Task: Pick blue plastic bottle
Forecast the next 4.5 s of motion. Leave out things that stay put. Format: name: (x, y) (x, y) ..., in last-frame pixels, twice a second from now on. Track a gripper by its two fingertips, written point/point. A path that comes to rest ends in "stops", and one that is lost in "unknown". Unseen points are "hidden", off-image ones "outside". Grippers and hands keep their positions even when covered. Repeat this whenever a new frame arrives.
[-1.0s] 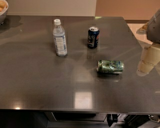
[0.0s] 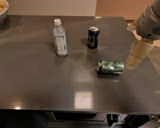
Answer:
clear plastic bottle with blue label: (60, 39) (60, 39) (60, 39) (60, 39) (60, 39) (60, 39) (60, 38) (60, 38) (63, 37) (64, 34)
robot gripper: (129, 67)/(128, 28) (108, 58)/(112, 23) (89, 49)/(96, 18) (74, 46)/(82, 18) (65, 45)/(73, 20) (59, 44)/(67, 22) (57, 42)/(63, 26) (56, 39)/(59, 29) (58, 37)/(60, 29) (58, 34)/(61, 26)

